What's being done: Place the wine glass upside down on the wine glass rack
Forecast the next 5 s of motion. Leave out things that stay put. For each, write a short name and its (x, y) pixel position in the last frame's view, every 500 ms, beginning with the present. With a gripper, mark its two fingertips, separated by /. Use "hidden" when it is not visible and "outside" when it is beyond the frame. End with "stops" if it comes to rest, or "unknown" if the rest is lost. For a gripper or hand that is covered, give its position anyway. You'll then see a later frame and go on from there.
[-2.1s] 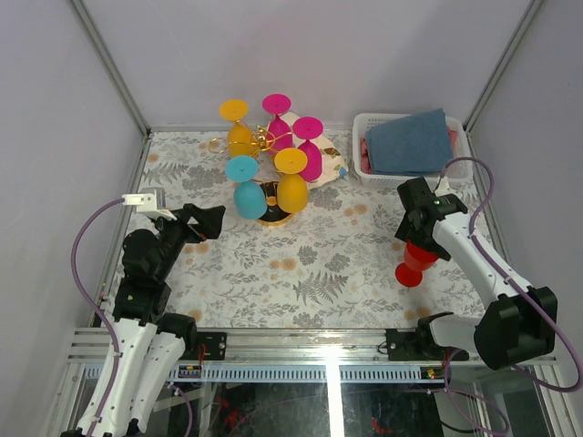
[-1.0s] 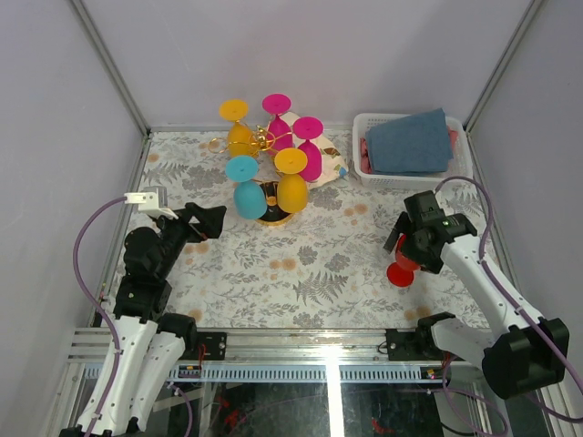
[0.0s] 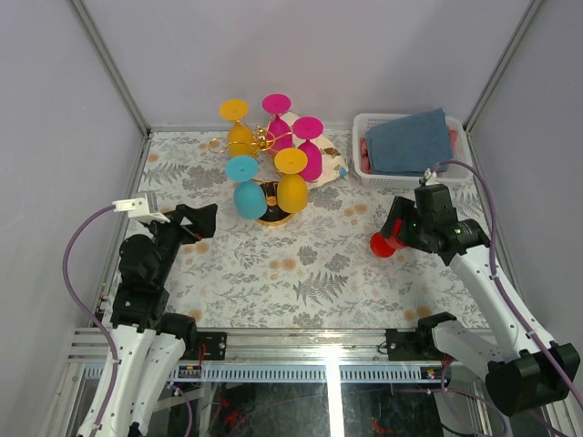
red wine glass: (395, 234) (390, 221) (386, 205) (384, 184) (386, 179) (383, 180) (377, 181) (375, 182) (348, 180) (293, 169) (223, 154)
robot's left gripper: (189, 208)/(217, 204) (182, 199)/(212, 196) (189, 170)/(222, 171) (256, 168)/(287, 177) (309, 175)/(339, 190) (316, 165)/(338, 178) (327, 166)/(333, 170) (330, 165)/(330, 165) (316, 173)/(316, 173) (242, 161)/(242, 161) (169, 164)/(169, 164)
robot's right gripper: (381, 231)/(407, 240) (375, 222)/(400, 229) (369, 204)/(393, 210) (371, 182)/(393, 188) (380, 175)/(397, 178) (371, 179)/(380, 183) (369, 179)/(376, 184) (368, 179)/(376, 185) (371, 187)/(385, 189) (379, 178)/(404, 180) (331, 165)/(357, 164)

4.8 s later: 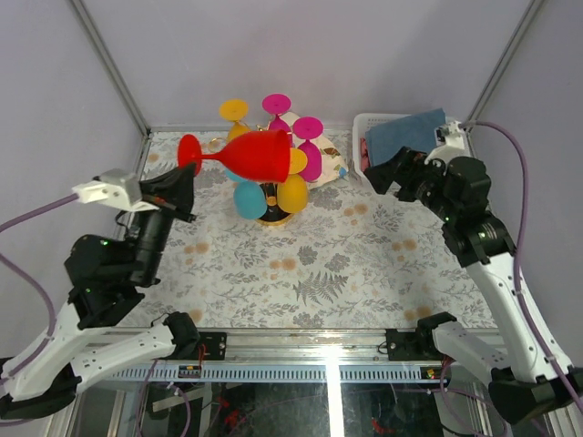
red wine glass: (244, 156) (198, 153) (198, 154) (199, 155) (201, 156) (200, 156) (200, 156) (200, 156) (205, 159) (242, 175) (293, 221)
blue wine glass: (247, 188) (247, 188) (247, 188) (247, 188) (248, 188) (256, 193) (268, 198) (278, 198) stops
yellow wine glass: (291, 182) (291, 182) (291, 182) (291, 182) (291, 182) (297, 180) (304, 175) (307, 169) stops
yellow wine glass: (240, 133) (240, 133) (240, 133) (240, 133) (240, 133) (234, 140) (226, 151) (221, 158) stops
pink wine glass: (279, 127) (279, 127) (279, 127) (279, 127) (279, 127) (271, 128) (259, 131) (249, 134) stops
pink wine glass: (308, 150) (308, 150) (308, 150) (308, 150) (308, 150) (305, 147) (300, 141) (292, 138) stops
robot's left gripper: (197, 162)/(197, 162) (153, 169)/(153, 169) (154, 171)/(154, 171) (154, 172)/(154, 172) (156, 173)/(156, 173) (155, 173)/(155, 173) (155, 173)/(155, 173) (156, 174)/(156, 174) (155, 175)/(155, 175) (194, 175)/(194, 175) (264, 193)/(264, 193)
robot's right gripper: (365, 170)/(390, 174) (303, 140)/(329, 139) (252, 123)/(275, 120) (246, 131)/(267, 128) (254, 130)/(263, 128) (251, 133)/(260, 130) (251, 138)/(257, 133) (250, 143)/(255, 136) (242, 135)/(263, 111) (301, 149)/(332, 130) (344, 185)/(373, 158)

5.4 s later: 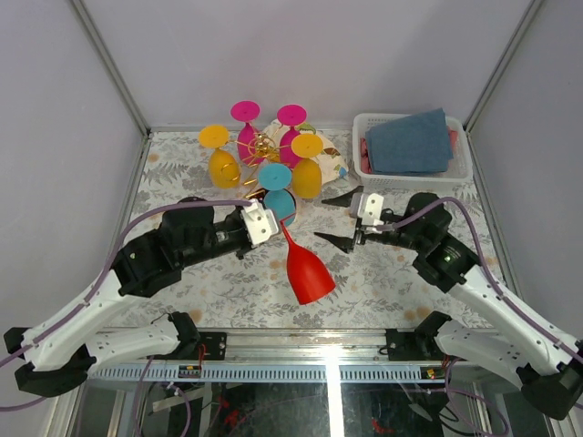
red wine glass: (305, 268) (302, 281) (293, 286) (291, 281) (288, 262) (283, 236) (283, 234) (283, 237) stops
robot's left gripper: (280, 224)/(280, 224) (285, 237)/(285, 237) (287, 241)/(287, 241) (280, 224)/(285, 242) (248, 202)/(272, 231) (263, 202)/(288, 230) (280, 204)/(304, 231) (293, 206)/(306, 220) (301, 206)/(307, 212) (306, 210)/(306, 210) (300, 207)/(308, 215)
robot's right gripper: (314, 232)/(322, 202) (298, 239)/(298, 215) (288, 239)/(288, 236) (291, 237)/(291, 237) (297, 219)/(297, 219) (303, 199)/(303, 199) (309, 198)/(309, 198) stops

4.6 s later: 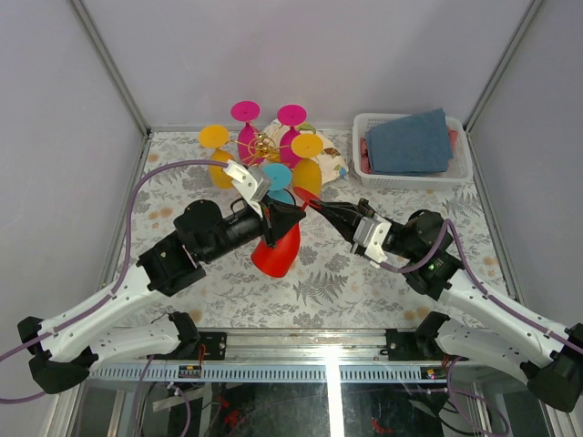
red wine glass: (281, 239) (281, 239) (280, 239) (275, 240) (264, 240) (248, 246) (234, 237) (223, 231) (211, 211) (205, 201) (211, 199)
robot's left gripper: (305, 210)/(305, 210) (303, 210)/(307, 213) (304, 213)/(305, 214) (295, 215)/(295, 215) (279, 215)/(280, 216) (262, 223)/(262, 223) (241, 211)/(241, 211) (220, 208)/(221, 209) (209, 190)/(209, 190) (197, 179)/(197, 179) (203, 175)/(203, 175)
robot's right gripper: (311, 202)/(311, 202) (311, 202)/(311, 202) (310, 204)/(310, 203) (309, 213)/(317, 196) (317, 231)/(331, 200) (317, 226)/(336, 195) (318, 196)/(343, 174) (322, 215)/(345, 195) (322, 232)/(343, 213) (322, 238)/(342, 218) (319, 242)/(338, 222)

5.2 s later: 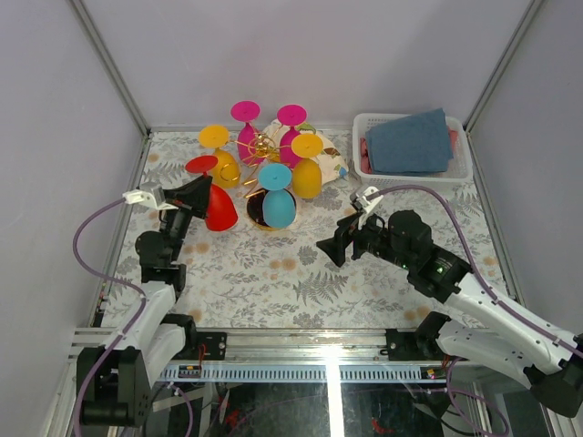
red wine glass: (215, 198) (224, 196) (227, 191) (231, 190) (236, 191) (240, 191) (243, 193) (248, 197) (253, 200) (254, 204) (255, 205)
blue wine glass: (278, 198) (279, 198) (283, 198) (284, 198) (287, 198) (290, 198) (294, 198) stops
yellow wine glass: (220, 158) (221, 158) (222, 161) (222, 162) (222, 163) (223, 165) (224, 170) stops
pink wine glass: (249, 134) (249, 134) (248, 136) (247, 136) (247, 137) (246, 138) (244, 141) stops
robot's left gripper: (207, 175)/(208, 175) (221, 171)/(222, 171) (227, 167)/(228, 168) (236, 168)/(236, 168) (240, 171)/(240, 171) (245, 172)/(245, 172) (250, 176)/(250, 177) (252, 179)/(252, 180) (254, 185)/(255, 187) (252, 185)/(259, 202) (235, 174)/(255, 196)

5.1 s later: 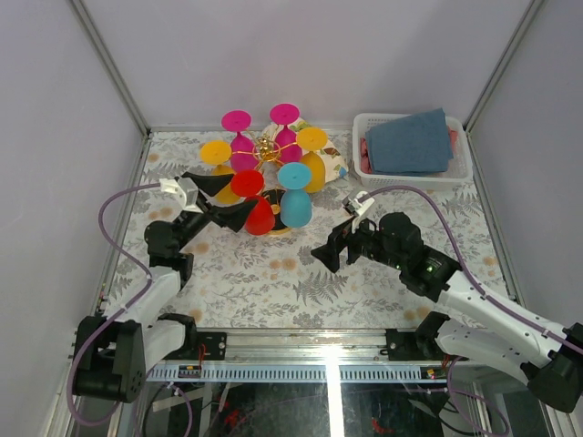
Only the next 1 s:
robot's left gripper: (236, 174)/(257, 196) (215, 190)/(240, 201) (177, 204)/(207, 200)
robot's right gripper: (312, 251)/(332, 230) (325, 234)/(351, 216) (359, 216)/(393, 205)

